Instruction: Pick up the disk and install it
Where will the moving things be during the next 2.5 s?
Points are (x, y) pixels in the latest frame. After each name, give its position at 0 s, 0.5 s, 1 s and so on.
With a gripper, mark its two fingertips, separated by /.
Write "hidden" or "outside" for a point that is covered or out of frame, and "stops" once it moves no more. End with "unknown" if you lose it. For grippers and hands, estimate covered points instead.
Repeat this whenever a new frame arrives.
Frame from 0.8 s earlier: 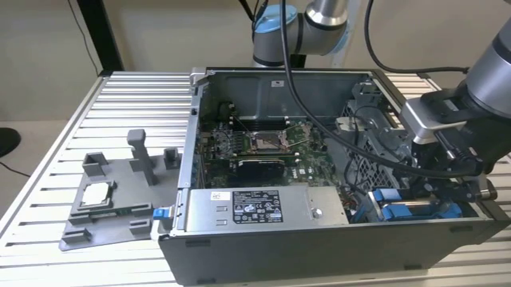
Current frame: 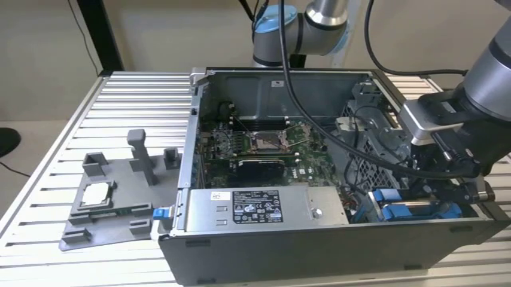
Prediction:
gripper: (422, 185)/(422, 185) (421, 187)/(421, 187) (420, 187)/(420, 187) (410, 160)/(440, 210) (414, 154)/(445, 205) (419, 146)/(452, 198)

